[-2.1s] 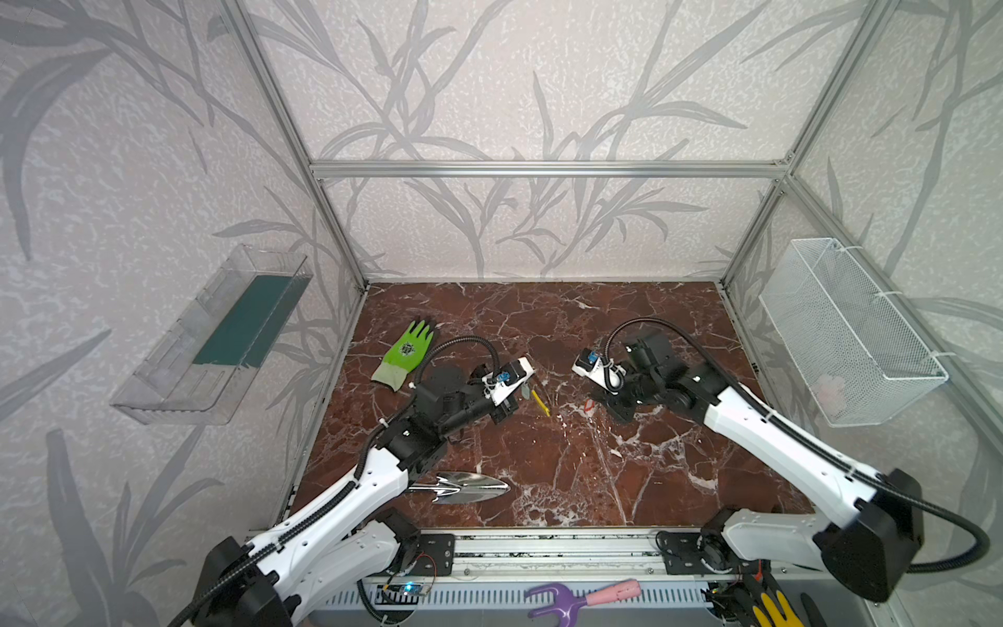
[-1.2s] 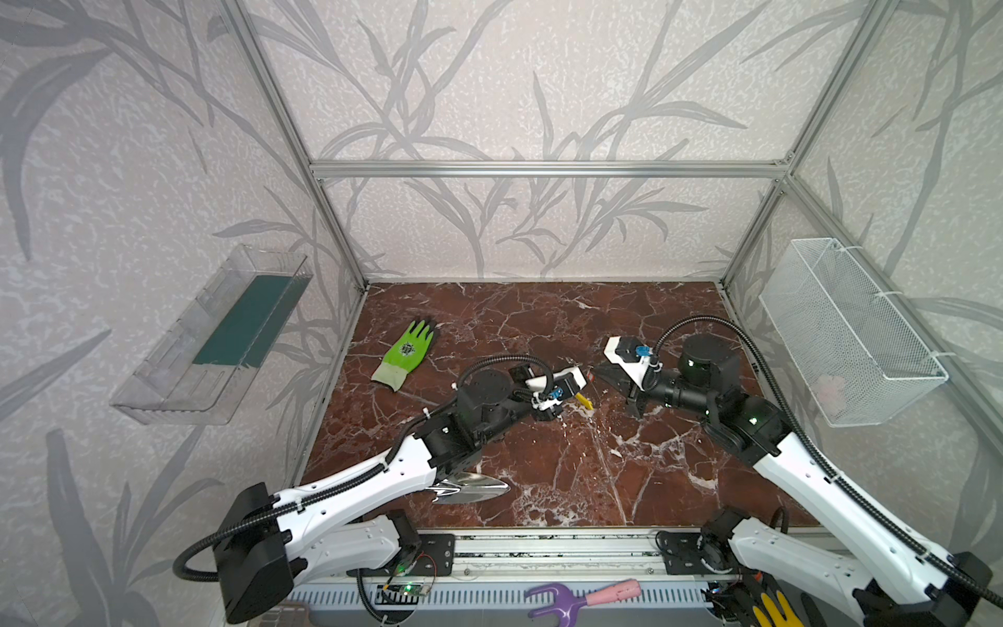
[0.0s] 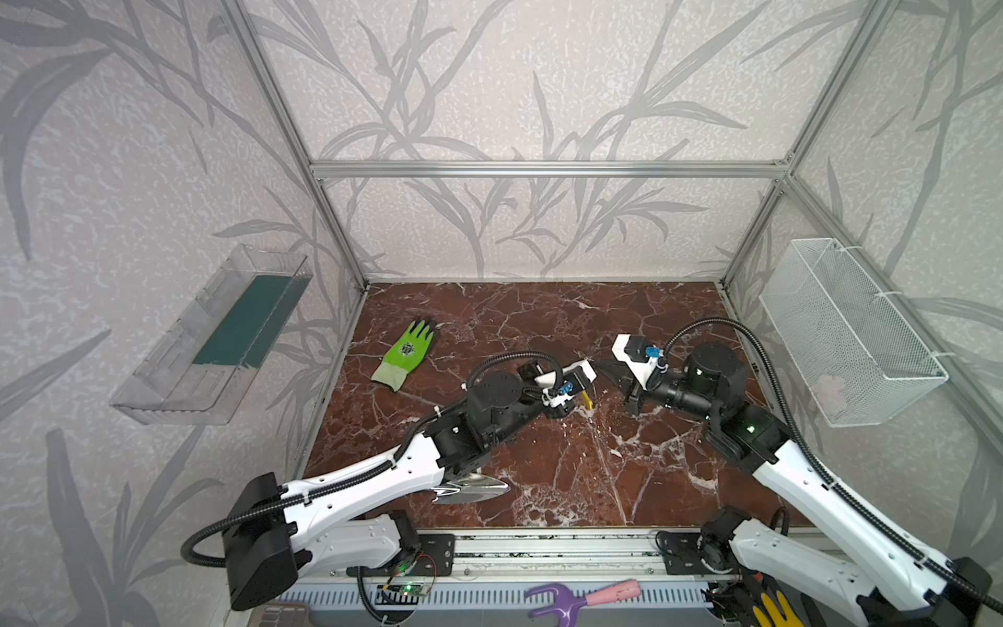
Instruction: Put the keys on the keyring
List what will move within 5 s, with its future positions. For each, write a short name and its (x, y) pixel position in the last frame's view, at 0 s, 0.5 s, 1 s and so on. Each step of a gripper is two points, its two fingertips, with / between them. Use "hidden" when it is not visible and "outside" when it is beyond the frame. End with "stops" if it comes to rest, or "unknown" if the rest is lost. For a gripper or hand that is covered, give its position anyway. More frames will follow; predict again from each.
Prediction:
large keyring with yellow sleeve: (586, 390) (588, 389) (588, 390) (586, 393) (591, 390) (594, 389) (596, 386) (598, 384) stops

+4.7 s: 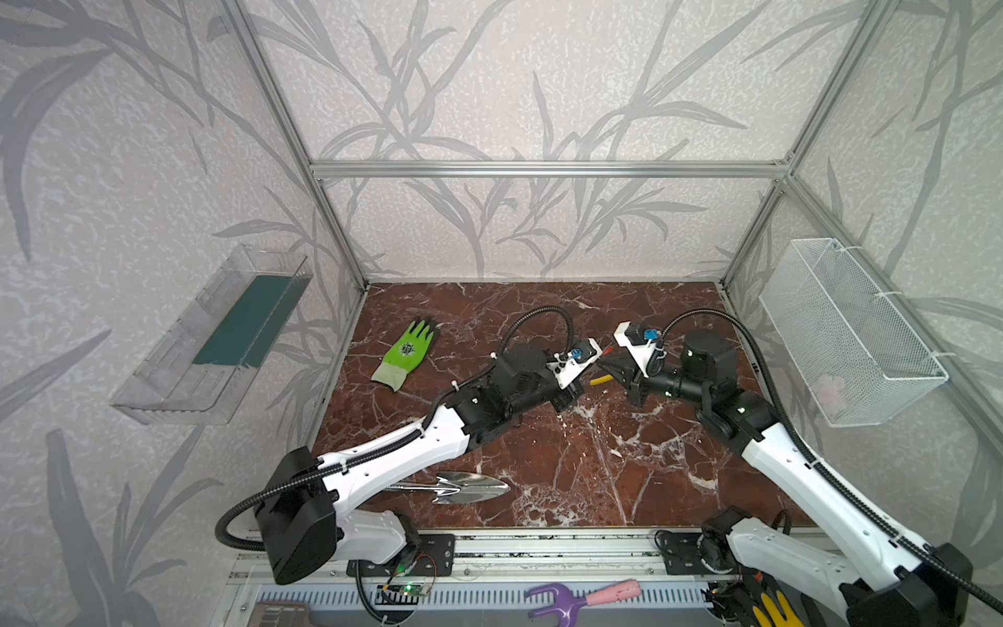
large keyring with yellow sleeve: (597, 371) (600, 381) (603, 391) (604, 400) (606, 410) (606, 416) (602, 419) stops
red-headed key: (605, 354) (605, 360) (605, 366) (605, 378) (602, 401) (599, 405) (597, 398) stops
teal-headed key: hidden hidden (567, 415) hidden hidden (566, 415) (572, 424) (599, 412) (593, 411) (602, 410) (589, 410)
left gripper: (596, 364)/(597, 368) (593, 373)/(594, 378) (591, 383)/(591, 387) (589, 390)/(589, 394) (589, 396)/(589, 400) (591, 398)/(591, 403) (593, 398)/(593, 402) stops
right gripper: (599, 359)/(599, 364) (602, 361)/(602, 366) (605, 363)/(605, 368) (605, 375)/(605, 380) (602, 388)/(602, 392) stops

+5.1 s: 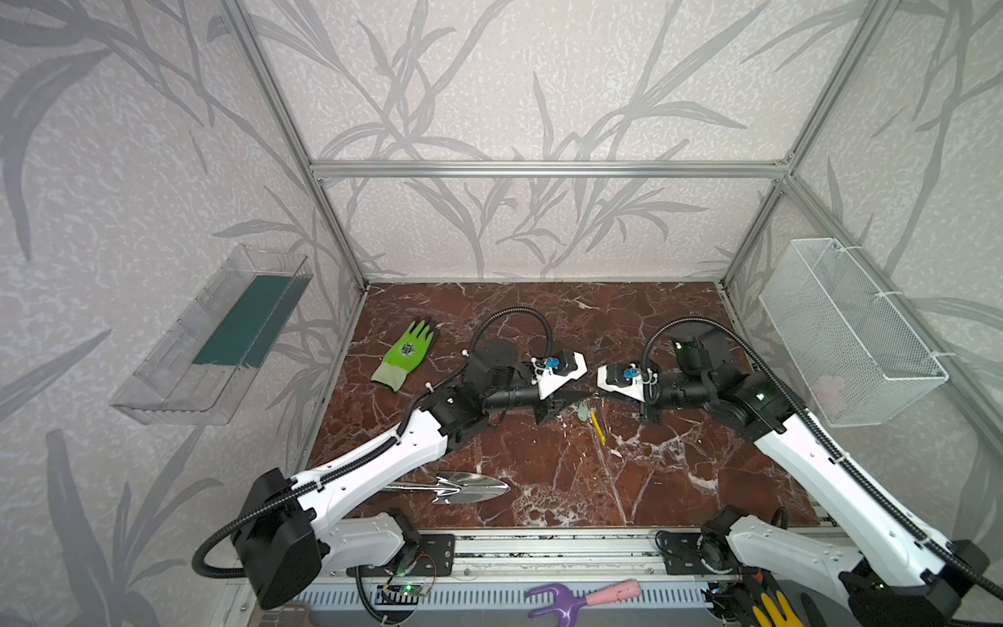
large keyring with yellow sleeve: (596, 419) (586, 417) (589, 417) (599, 405) (596, 400) (593, 400) (595, 398) stops
red-headed key: (597, 395) (597, 395) (597, 395) (601, 388) (602, 387) (601, 382) (602, 377) (604, 375) (607, 376) stops
teal-headed key: (583, 411) (580, 408) (575, 408) (581, 404) (585, 391) (584, 394) (582, 389) (586, 386) (600, 381) stops
left gripper: (594, 392)/(594, 395) (596, 392)/(596, 395) (596, 389)/(596, 394) (597, 379)/(597, 382) (596, 375)/(596, 378) (597, 374)/(597, 377) (596, 371)/(596, 374) (599, 368)/(599, 371) (605, 368)/(605, 372) stops
right gripper: (599, 392)/(599, 395) (599, 392)/(599, 395) (599, 389)/(599, 394) (612, 384)/(613, 391) (610, 376)/(609, 386) (604, 373)/(604, 382) (602, 374)/(602, 379) (608, 370)/(608, 373) (629, 367)/(629, 375) (619, 368)/(619, 376) (613, 369)/(613, 376)

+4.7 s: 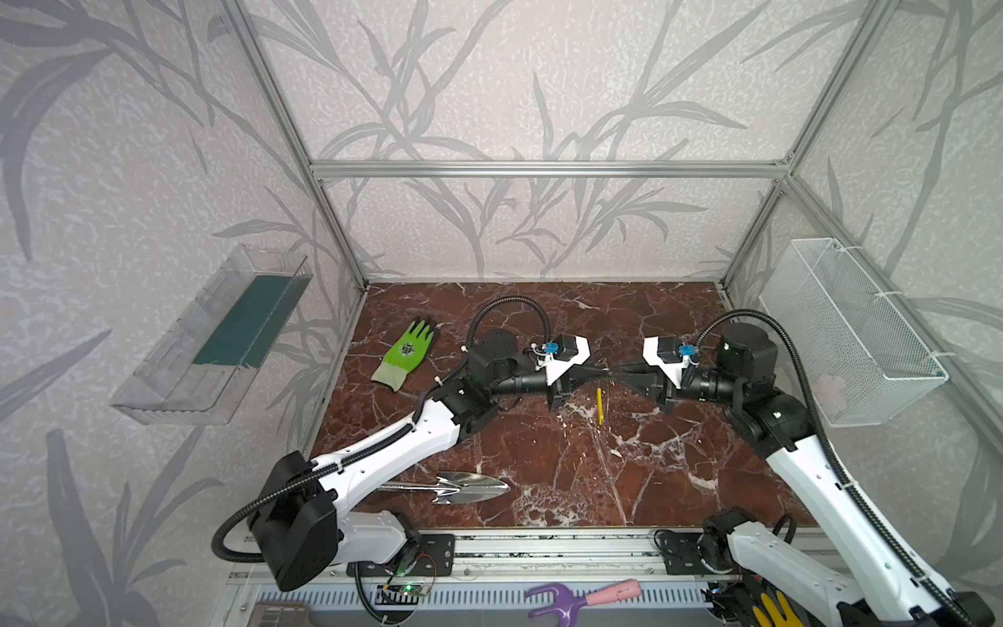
large keyring with yellow sleeve: (600, 397) (603, 398) (605, 398) (608, 398) (605, 400) (602, 403) (607, 395) (605, 386) (605, 379) stops
teal-headed key: (597, 384) (593, 385) (599, 386) (607, 387) (607, 393) (606, 398) (592, 386) (591, 371) (593, 367) (596, 366) (601, 364)
left gripper: (608, 370)/(608, 373) (608, 370)/(608, 373) (608, 371)/(608, 374) (608, 371)/(608, 375) (612, 375)/(612, 379) (616, 379)/(616, 384) (615, 369)/(615, 374) (613, 359)/(613, 364) (613, 347)/(613, 352) (612, 342)/(612, 346) (611, 338)/(611, 342)
right gripper: (614, 368)/(614, 376) (612, 370)/(612, 375) (613, 370)/(613, 374) (614, 370)/(614, 373) (615, 372)/(615, 376) (616, 375)/(616, 379) (620, 372)/(621, 383) (617, 360)/(614, 373) (616, 356)/(614, 364) (622, 355)/(621, 364) (630, 353)/(628, 367)

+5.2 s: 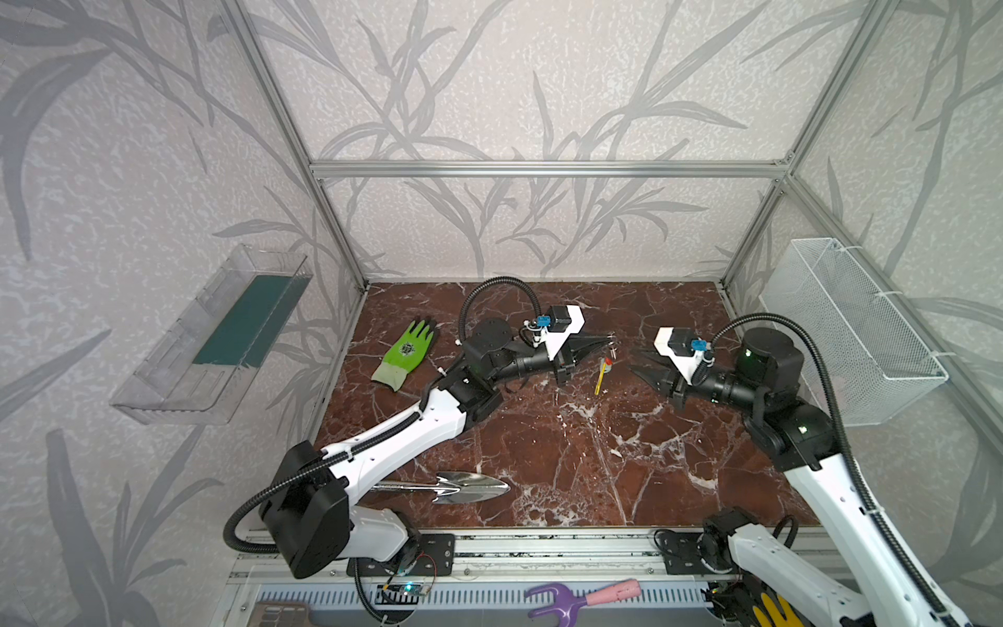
large keyring with yellow sleeve: (603, 370) (607, 378) (603, 375) (609, 384) (610, 394) (608, 396) (607, 387) (614, 373) (613, 364) stops
red-headed key: (610, 362) (614, 373) (613, 365) (619, 377) (618, 380) (617, 380) (615, 382) (618, 360) (615, 344) (605, 349) (616, 357)
teal-headed key: (603, 364) (602, 375) (602, 368) (607, 376) (609, 383) (603, 387) (604, 379) (599, 368) (592, 360) (586, 359) (602, 357)
left gripper: (611, 337)/(611, 340) (616, 346)/(616, 350) (614, 346)/(614, 350) (614, 352)/(614, 356) (619, 363)/(619, 367) (621, 366)/(621, 371) (620, 360)/(620, 365) (619, 342)/(619, 347) (617, 330)/(617, 333) stops
right gripper: (633, 353)/(632, 368) (619, 348)/(619, 359) (617, 350)/(617, 354) (621, 356)/(621, 361) (617, 363)/(617, 367) (616, 364)/(616, 369) (623, 364)/(623, 374) (627, 354)/(629, 364) (626, 342)/(627, 350) (617, 335)/(615, 344) (632, 333)/(627, 349)

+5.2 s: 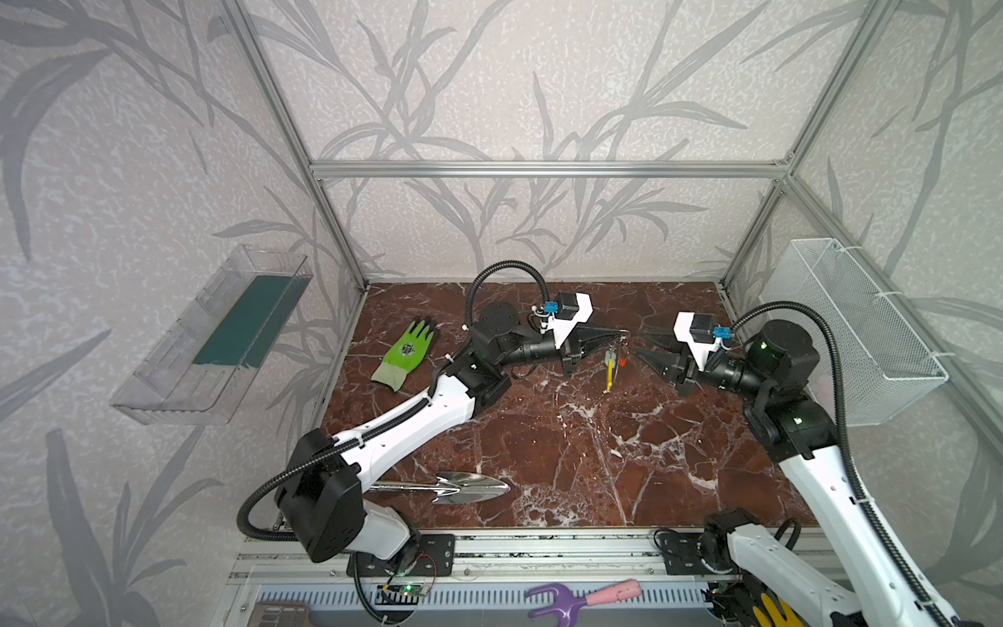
large keyring with yellow sleeve: (611, 365) (612, 365) (611, 369) (617, 381) (611, 387) (610, 387) (611, 377) (612, 364) (616, 359) (616, 367) (616, 375)
teal-headed key: (610, 356) (614, 359) (614, 368) (614, 377) (609, 383) (619, 385) (622, 373) (604, 351) (607, 346) (600, 354) (594, 363)
left gripper: (621, 331)/(621, 334) (622, 333)/(622, 336) (621, 337)/(621, 340) (623, 348)/(623, 352) (627, 359)/(627, 364) (626, 358)/(626, 362) (624, 350)/(624, 354) (624, 330)/(624, 335) (624, 328)/(624, 332) (622, 336)/(622, 340) (621, 344)/(621, 348)
right gripper: (639, 332)/(633, 351) (628, 334)/(627, 343) (626, 338)/(626, 343) (629, 349)/(629, 353) (628, 357)/(628, 362) (628, 357)/(627, 362) (638, 352)/(636, 363) (634, 340)/(630, 352) stops

